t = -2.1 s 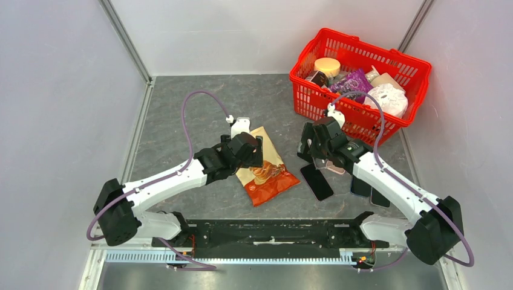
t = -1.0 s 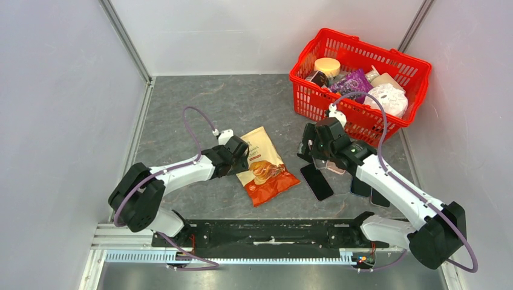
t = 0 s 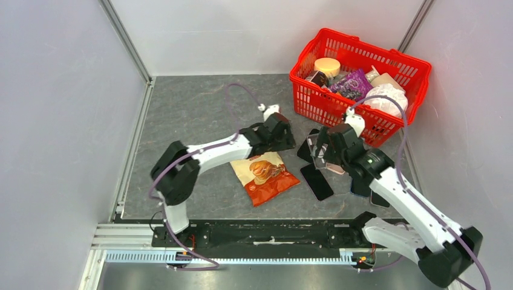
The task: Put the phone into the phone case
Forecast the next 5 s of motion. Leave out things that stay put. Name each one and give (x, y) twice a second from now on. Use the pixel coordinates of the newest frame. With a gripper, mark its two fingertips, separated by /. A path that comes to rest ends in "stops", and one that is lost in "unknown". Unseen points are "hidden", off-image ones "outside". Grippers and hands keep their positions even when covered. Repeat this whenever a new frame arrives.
yellow and orange chips bag: (265, 167) (259, 171) (225, 190) (223, 190) (211, 184) (188, 172) (171, 163) stops
clear phone case with white ring: (319, 151) (319, 151) (319, 151) (319, 151) (319, 151) (319, 151) (319, 151) (321, 151) (320, 152) (309, 151) (278, 156)
robot's left gripper: (279, 146)/(294, 143) (280, 162)/(295, 161) (222, 159)/(236, 153) (268, 176)/(284, 177) (251, 197)/(268, 199) (214, 173)/(230, 167) (259, 159)/(277, 158) (300, 148)/(316, 148) (308, 152)/(315, 152) (308, 150)/(308, 150) (261, 152)/(261, 152)
robot's right gripper: (316, 148)/(339, 154) (322, 151)/(345, 158) (313, 150)/(336, 156) (319, 148)/(343, 155) (321, 149)/(345, 156) (313, 149)/(336, 155) (324, 146)/(348, 153) (340, 141)/(364, 152) (342, 143)/(366, 153) (340, 144)/(364, 153) (321, 166)/(343, 174)

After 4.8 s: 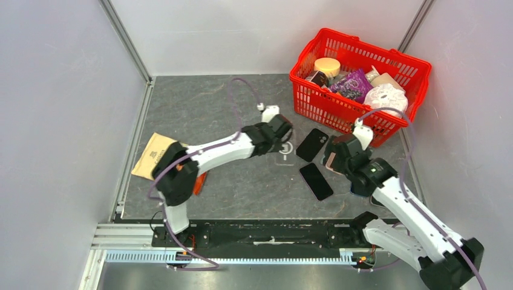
clear phone case with white ring: (286, 148) (259, 174) stops
phone with black screen: (317, 182) (317, 182) (316, 182) (311, 186) (305, 191) (299, 194) (296, 195) (292, 195) (294, 187) (289, 187) (288, 189)
robot's left gripper: (276, 146)/(276, 146) (250, 172)/(250, 172) (247, 172)/(256, 171) (245, 169)/(257, 167) (244, 170)/(257, 168) (241, 178)/(255, 177) stops
robot's right gripper: (325, 157)/(348, 165) (316, 168)/(335, 178) (308, 166)/(325, 176) (301, 174)/(318, 183) (300, 183)/(320, 190) (287, 190)/(308, 192) (281, 192)/(302, 191) (280, 192)/(301, 190) (285, 181)/(304, 183) (282, 181)/(300, 184) (280, 191)/(302, 190)

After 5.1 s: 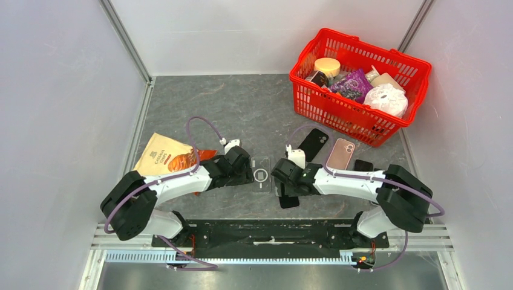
phone with black screen: (288, 190) (288, 190) (288, 190) (286, 185) (279, 174) (268, 172) (266, 173) (266, 173) (264, 173) stops
robot's left gripper: (240, 180)/(253, 178) (239, 179)/(253, 177) (238, 180)/(252, 179) (240, 180)/(253, 178) (237, 179)/(250, 177) (225, 180)/(239, 176) (228, 180)/(241, 176) (240, 173)/(247, 171) (244, 172)/(250, 171) stops
robot's right gripper: (280, 191)/(302, 190) (280, 193)/(301, 191) (277, 198)/(297, 194) (282, 192)/(300, 190) (270, 179)/(288, 178) (259, 179)/(277, 177) (257, 177)/(279, 176) (267, 168)/(284, 169) (266, 170)/(276, 171) (264, 174)/(271, 174) (263, 176)/(272, 175)

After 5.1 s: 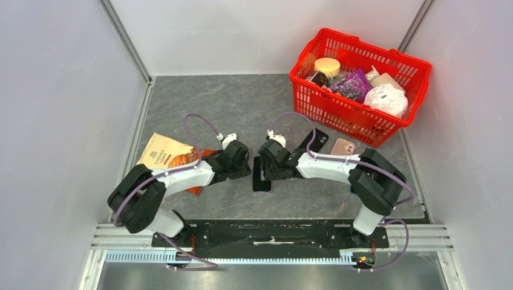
clear phone case with white ring: (261, 175) (261, 175) (262, 175) (264, 176) (266, 177) (268, 180) stops
phone with black screen: (261, 174) (261, 174) (262, 175) (264, 175) (266, 177) (268, 180) stops
robot's left gripper: (243, 172)/(250, 170) (243, 171)/(247, 170) (250, 166)/(252, 165) (253, 162)/(256, 162) (273, 160)/(275, 159) (267, 156)/(276, 156) (250, 181)/(258, 181) (249, 190)/(258, 190) (248, 191)/(257, 191) (248, 192)/(257, 192) (252, 189)/(260, 189)
robot's right gripper: (262, 176)/(273, 175) (266, 180)/(276, 179) (270, 184)/(271, 184) (267, 186)/(267, 186) (284, 165)/(295, 166) (286, 171)/(302, 172) (279, 174)/(294, 174) (277, 176)/(290, 175) (272, 179)/(286, 177) (274, 178)/(290, 176) (277, 176)/(290, 175)

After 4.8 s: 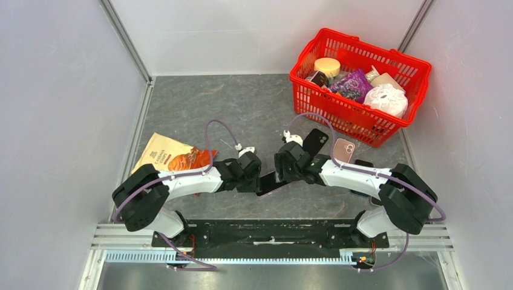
robot's left gripper: (252, 189)/(260, 189) (251, 180)/(259, 179) (252, 177)/(259, 176) (251, 177)/(259, 177) (253, 174)/(260, 173) (253, 173)/(260, 172) (253, 173)/(260, 172) (253, 173)/(260, 172) (251, 172)/(259, 172) (244, 180)/(256, 181) (251, 189)/(266, 187)
robot's right gripper: (276, 176)/(290, 174) (280, 182)/(292, 180) (279, 182)/(291, 181) (280, 181)/(292, 180) (286, 180)/(292, 181) (291, 181)/(291, 181) (291, 183)/(291, 183) (292, 180)/(293, 180) (286, 160)/(293, 161) (286, 163)/(292, 163) (287, 185)/(291, 185)

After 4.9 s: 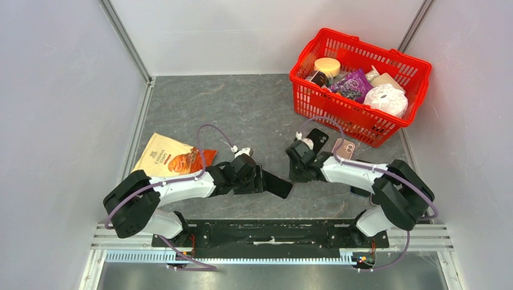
robot's left gripper: (250, 190)/(266, 188) (253, 187)/(265, 185) (256, 182)/(266, 181) (258, 180)/(267, 179) (258, 180)/(267, 179) (258, 180)/(267, 179) (258, 179)/(266, 179) (245, 181)/(261, 179) (253, 182)/(273, 178) (258, 185)/(278, 179) (260, 187)/(280, 180)
robot's right gripper: (289, 179)/(293, 179) (289, 184)/(295, 185) (287, 195)/(292, 195) (287, 198)/(290, 197) (288, 198)/(288, 198) (285, 192)/(292, 191) (280, 184)/(282, 184) (280, 180)/(296, 180) (297, 169)/(315, 171) (303, 170)/(322, 172) (304, 171)/(323, 173)

